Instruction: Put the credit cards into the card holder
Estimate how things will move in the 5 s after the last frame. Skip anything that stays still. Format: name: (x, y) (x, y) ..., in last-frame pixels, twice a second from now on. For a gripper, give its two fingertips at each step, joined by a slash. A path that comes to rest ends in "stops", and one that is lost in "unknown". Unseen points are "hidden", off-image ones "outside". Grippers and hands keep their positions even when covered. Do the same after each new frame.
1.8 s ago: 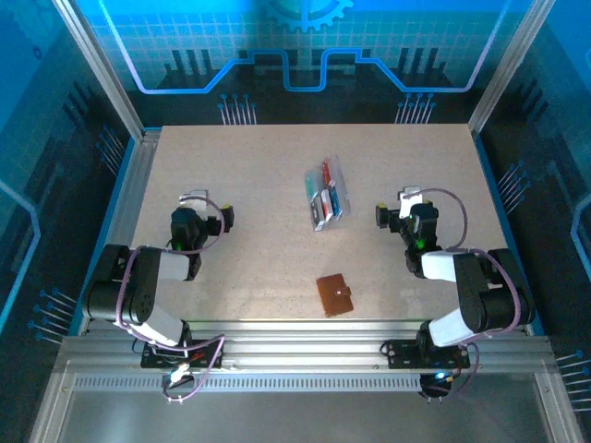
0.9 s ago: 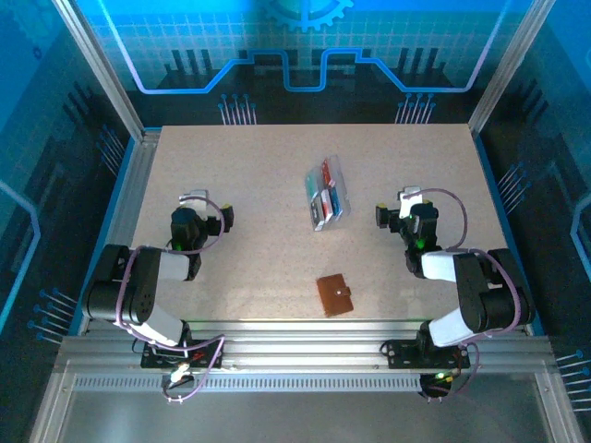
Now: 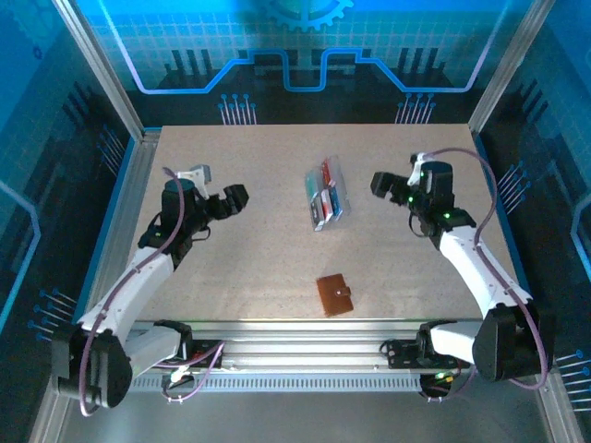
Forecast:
brown leather card holder: (334, 294) (334, 294) (339, 295) (335, 293) (296, 268) (292, 271) (290, 272) (290, 272) (290, 272) (291, 270) (294, 269)
robot's left gripper: (217, 196)/(243, 189) (285, 262)/(301, 261) (321, 293)/(330, 292) (319, 289)/(325, 288) (284, 262)/(289, 260) (274, 261)/(282, 259) (279, 258)/(280, 257) (279, 260)/(280, 260) (279, 261)/(280, 260) (279, 260)/(280, 260) (284, 258)/(284, 258)
robot's right gripper: (378, 178)/(407, 185) (352, 254)/(367, 256) (345, 286)/(360, 286) (340, 287)/(349, 287) (304, 267)/(312, 266) (298, 256)/(322, 249) (299, 258)/(306, 255) (285, 268)/(295, 262) (286, 272)/(297, 265) (293, 262)/(294, 262) (310, 258)/(310, 257)

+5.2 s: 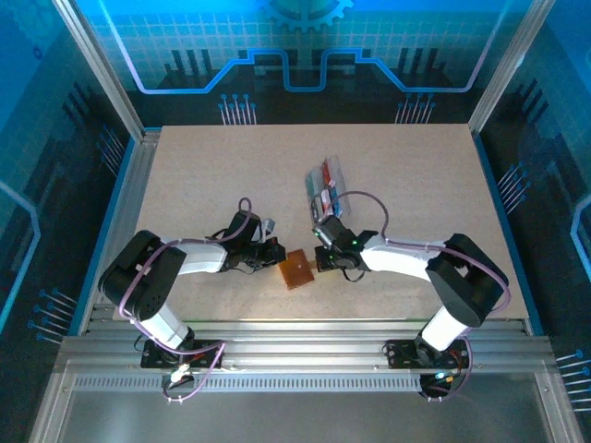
brown leather card holder: (295, 269) (301, 270) (306, 271) (310, 271) (310, 271) (310, 271) (311, 271) (312, 271) (325, 265) (320, 262) (314, 263)
robot's left gripper: (286, 258)/(286, 258) (303, 260)/(303, 260) (302, 260)/(303, 260) (302, 260)/(303, 260) (302, 260)/(303, 260) (303, 260)/(303, 260) (303, 260)/(303, 260) (302, 260)/(304, 260) (290, 263)/(297, 260) (274, 272)/(281, 268) (267, 270)/(272, 268)
robot's right gripper: (325, 257)/(326, 257) (351, 260)/(359, 260) (308, 266)/(311, 265) (318, 265)/(327, 264) (318, 265)/(323, 265) (320, 265)/(323, 264) (317, 268)/(321, 267) (320, 266)/(321, 266) (330, 255)/(330, 255) (319, 252)/(319, 252) (299, 259)/(300, 258)

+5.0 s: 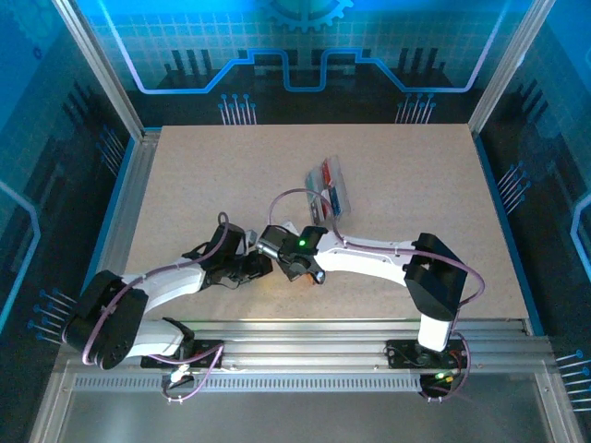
brown leather card holder: (314, 263) (312, 263) (306, 268) (297, 273) (281, 274) (286, 268) (318, 259) hidden hidden hidden hidden
robot's left gripper: (267, 270)/(272, 268) (262, 272)/(267, 270) (260, 273)/(266, 271) (259, 271)/(265, 269) (253, 265)/(256, 264) (246, 263)/(248, 262) stops
robot's right gripper: (300, 259)/(301, 258) (293, 273)/(306, 268) (283, 277)/(304, 269) (283, 274)/(290, 271) (271, 276)/(274, 274) (281, 268)/(281, 268) (326, 258)/(326, 258) (303, 276)/(311, 270) (306, 269)/(321, 263) (315, 261)/(334, 247) (317, 255)/(326, 247)

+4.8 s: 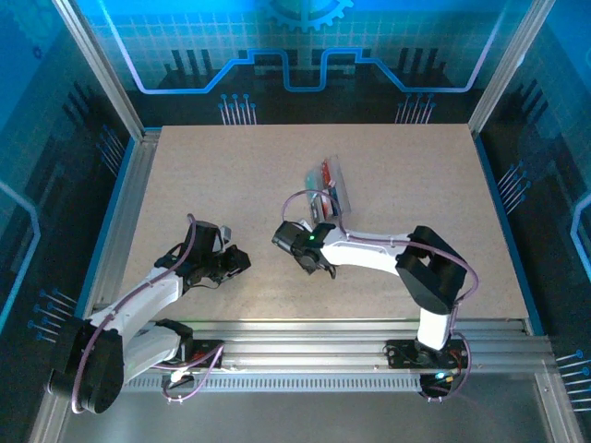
brown leather card holder: hidden (324, 252) (323, 257) (313, 260) (302, 263) (291, 266) (302, 267) (318, 267) stops
robot's left gripper: (247, 264)/(250, 263) (247, 263)/(250, 261) (247, 264)/(249, 262) (261, 262)/(264, 261) (269, 256)/(273, 255) (255, 243)/(259, 242) (265, 255)/(271, 253) (302, 253)/(318, 254) (315, 257)/(333, 263) (313, 257)/(327, 263) (303, 260)/(309, 262)
robot's right gripper: (313, 258)/(328, 246) (323, 248)/(323, 248) (327, 246)/(327, 246) (338, 256)/(339, 256) (337, 258)/(337, 258) (301, 261)/(302, 261) (323, 258)/(323, 258) (330, 264)/(330, 264) (332, 265)/(333, 265) (333, 265)/(333, 265) (336, 264)/(339, 265)

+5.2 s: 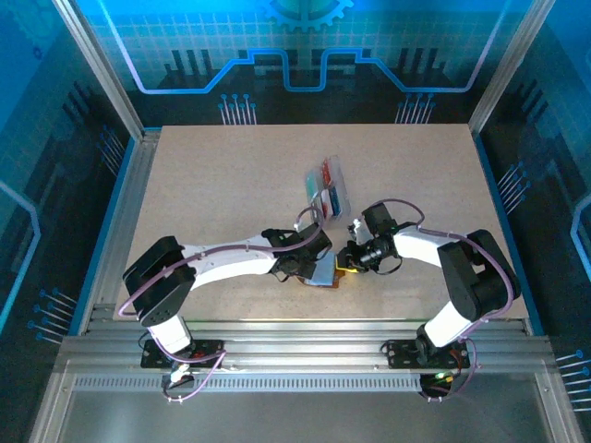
brown leather card holder: (320, 268) (312, 266) (313, 267) (317, 270) (316, 271) (314, 272) (311, 271) (312, 271) (312, 271) (311, 271) (305, 273)
robot's left gripper: (299, 263)/(302, 264) (295, 266)/(296, 266) (297, 266)/(297, 267) (297, 267)/(297, 268) (294, 269)/(295, 269) (292, 273)/(292, 273) (292, 275)/(293, 275) (287, 278)/(293, 277) (287, 278)/(295, 276) (287, 278)/(294, 276) (276, 279)/(286, 275)
robot's right gripper: (337, 266)/(342, 267) (334, 255)/(343, 253) (316, 254)/(321, 253) (320, 263)/(330, 261) (319, 266)/(330, 263) (320, 264)/(321, 264) (300, 265)/(307, 264) (295, 269)/(311, 268) (291, 267)/(309, 268) (287, 267)/(305, 269) (281, 266)/(298, 269)

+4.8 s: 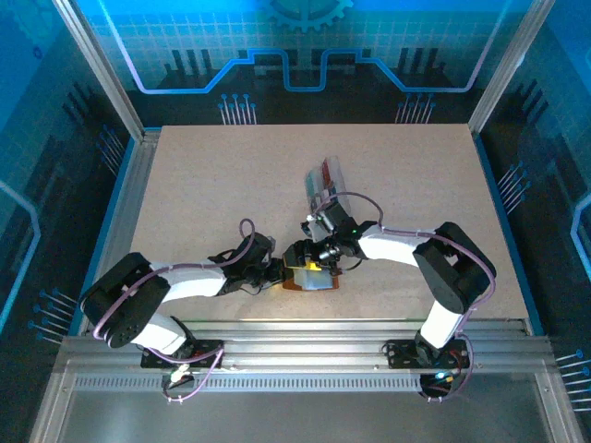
brown leather card holder: (310, 271) (298, 274) (295, 274) (294, 274) (293, 274) (293, 274) (295, 273) (299, 271) (304, 269) stops
robot's left gripper: (282, 278)/(292, 275) (261, 288)/(272, 283) (260, 287)/(260, 286) (275, 286)/(275, 286) (271, 275)/(272, 275) (275, 276)/(275, 276) (275, 278)/(275, 278) (283, 274)/(283, 274) stops
robot's right gripper: (285, 265)/(303, 268) (272, 270)/(289, 272) (272, 268)/(289, 272) (278, 270)/(286, 271) (280, 270)/(286, 271) (281, 270)/(287, 271) (282, 268)/(293, 268) (293, 257)/(312, 253) (332, 197)/(352, 193) stops

